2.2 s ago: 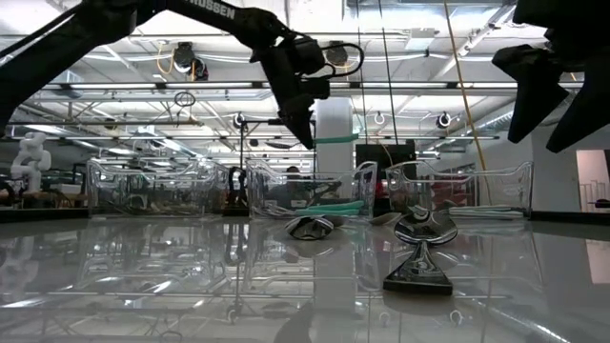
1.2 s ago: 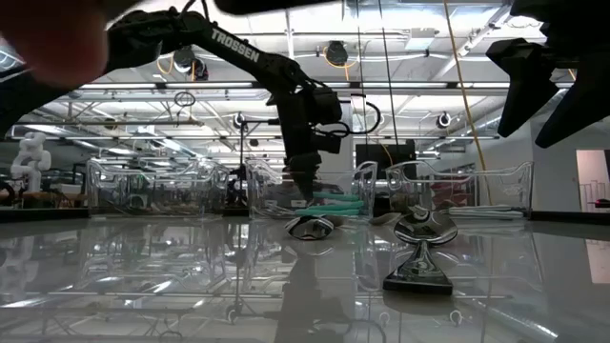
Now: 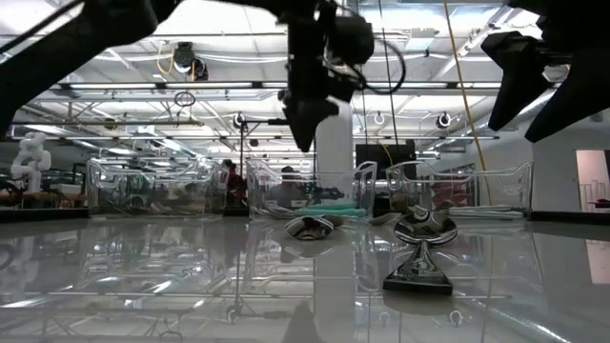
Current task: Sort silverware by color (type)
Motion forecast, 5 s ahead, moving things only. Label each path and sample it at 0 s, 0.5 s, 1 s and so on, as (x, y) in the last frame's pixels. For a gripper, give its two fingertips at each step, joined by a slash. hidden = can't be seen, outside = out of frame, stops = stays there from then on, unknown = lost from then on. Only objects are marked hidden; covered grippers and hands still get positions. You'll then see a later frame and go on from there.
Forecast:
metal spoon: (421, 250) (421, 250) (421, 250) (421, 250) (421, 250) (421, 250) (421, 250) (421, 250) (421, 250) (395, 250) (383, 240)
robot's left gripper: (301, 149)/(304, 153) (304, 113)/(310, 118) (318, 54)/(324, 58) (303, 129)/(316, 137) (368, 116)/(397, 112) (406, 147)/(447, 137) (414, 189)/(459, 179) (413, 190)/(457, 180) (405, 244)/(448, 242) (421, 249)/(428, 249) (428, 199)/(429, 199)
robot's right gripper: (526, 138)/(493, 128) (527, 137)/(495, 129) (536, 112)/(497, 115) (550, 107)/(511, 116) (555, 121)/(509, 128) (569, 125)/(519, 133) (540, 123)/(499, 127) (537, 118)/(497, 123) (544, 117)/(501, 124) (544, 117)/(501, 124) (555, 107)/(510, 113)

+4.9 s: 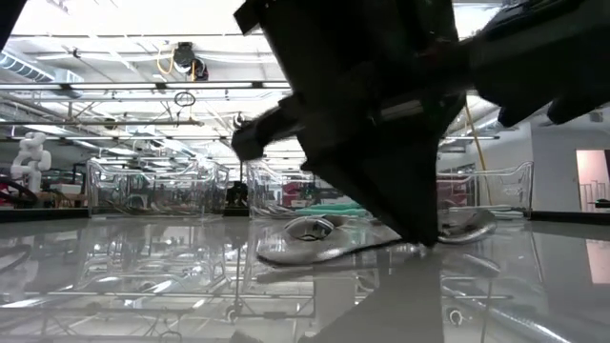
metal spoon: (383, 240) hidden hidden (402, 7) (392, 51) (378, 121) (340, 101) (333, 72) (334, 55) stops
robot's left gripper: (422, 232)/(424, 232) (389, 29)/(389, 29) outside outside (405, 28)/(405, 28) (400, 127)/(400, 127) (342, 94)/(342, 93) (340, 49)/(341, 49) (340, 46)/(341, 46) stops
robot's right gripper: (547, 118)/(504, 123) (555, 50)/(516, 60) outside/(484, 14) (453, 58)/(448, 64) (444, 101)/(441, 93) (455, 93)/(449, 81) (477, 90)/(469, 89) (427, 78)/(426, 91) (358, 80)/(363, 95) (321, 74)/(326, 94) (313, 81)/(318, 96)

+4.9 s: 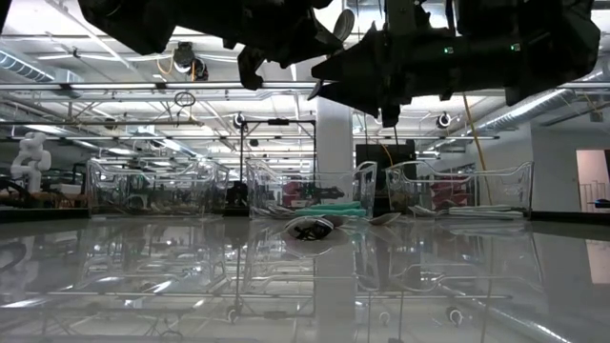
metal spoon: (333, 53) (338, 52) (364, 70) (403, 96) (426, 116) (446, 134) (448, 135) (451, 138) (465, 144) (478, 143) (478, 142)
robot's left gripper: (338, 44)/(338, 44) (343, 42)/(343, 42) (342, 64)/(346, 62) (353, 38)/(357, 38) (423, 34)/(433, 43) (450, 69)/(440, 97) (436, 91)/(421, 117) (438, 104)/(425, 122) (441, 109)/(426, 125) (454, 108)/(437, 124) (451, 114)/(441, 124)
robot's right gripper: (313, 77)/(319, 95) (315, 93)/(316, 94) (345, 115)/(345, 115) (418, 148)/(418, 148) (435, 161)/(435, 161) (461, 175)/(460, 175) (464, 175)/(464, 176) (467, 179)/(467, 179) (486, 182)/(485, 182) (505, 179)/(505, 179) (506, 173)/(501, 175)

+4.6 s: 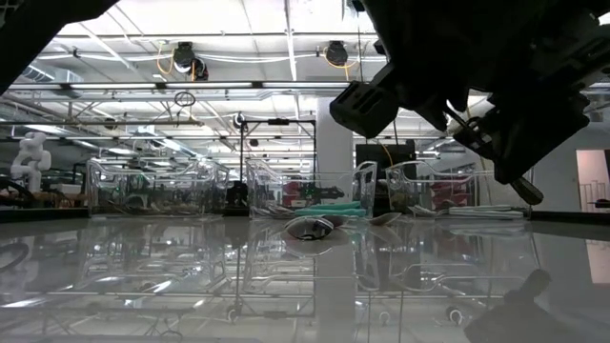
metal spoon: (480, 143) (478, 142) (476, 141) (461, 130) (391, 95) (313, 83) (252, 94) (191, 105) (157, 133) (153, 155) (155, 173)
robot's left gripper: (456, 107)/(440, 124) (449, 116)/(443, 122) (442, 121)/(441, 122) (435, 114)/(434, 116) (371, 77)/(371, 79) (303, 92)/(303, 93) (274, 84)/(275, 85) (209, 113)/(209, 113) (161, 146)/(161, 146) (166, 157)/(166, 157) (161, 182)/(160, 183)
robot's right gripper: (508, 178)/(507, 178) (506, 172)/(501, 174) (498, 172)/(493, 174) (545, 153)/(521, 163) (521, 119)/(503, 129) (530, 109)/(510, 120) (552, 122)/(526, 132) (561, 125)/(533, 135) (546, 100)/(514, 110) (543, 95)/(509, 102) (540, 89)/(506, 97)

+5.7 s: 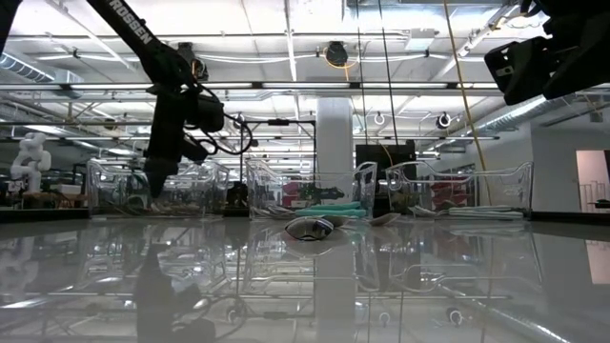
white and grey plastic utensil: (360, 220) (360, 220) (360, 220) (360, 220) (360, 220) (360, 220) (348, 219) (348, 219) (345, 219) (343, 219) (351, 213)
robot's left gripper: (155, 196)/(154, 197) (156, 192)/(156, 196) (169, 162)/(172, 166) (200, 120)/(205, 122) (225, 102)/(232, 105) (276, 157)/(280, 161) (287, 158)/(291, 161) stops
robot's right gripper: (542, 92)/(508, 99) (542, 93)/(508, 100) (537, 94)/(504, 100) (498, 88)/(476, 93) (404, 111)/(401, 113) (392, 181)/(386, 178) (403, 223)/(396, 214) (393, 215)/(386, 203) (377, 226)/(371, 213) (380, 226)/(379, 224) (392, 221)/(392, 221)

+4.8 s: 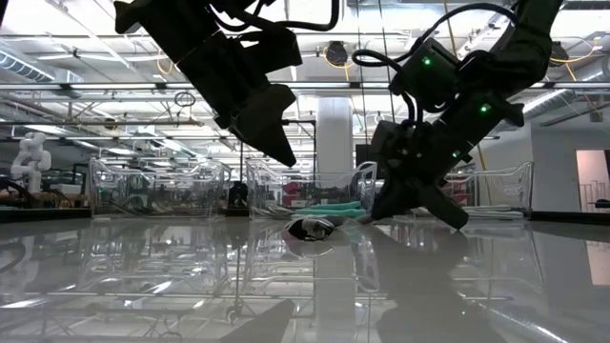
white and grey plastic utensil: (341, 219) (366, 205) (403, 200) (422, 122) (437, 26) hidden hidden hidden hidden hidden (494, 13)
robot's left gripper: (289, 160)/(294, 163) (289, 161)/(294, 164) (291, 159)/(297, 162) (292, 119)/(297, 121) (328, 60)/(334, 59) outside outside outside outside outside (438, 11)/(439, 11)
robot's right gripper: (383, 226)/(383, 226) (405, 195)/(405, 195) (454, 185)/(454, 185) (484, 129)/(484, 129) (524, 7)/(524, 7) outside outside outside outside outside (473, 30)/(461, 34)

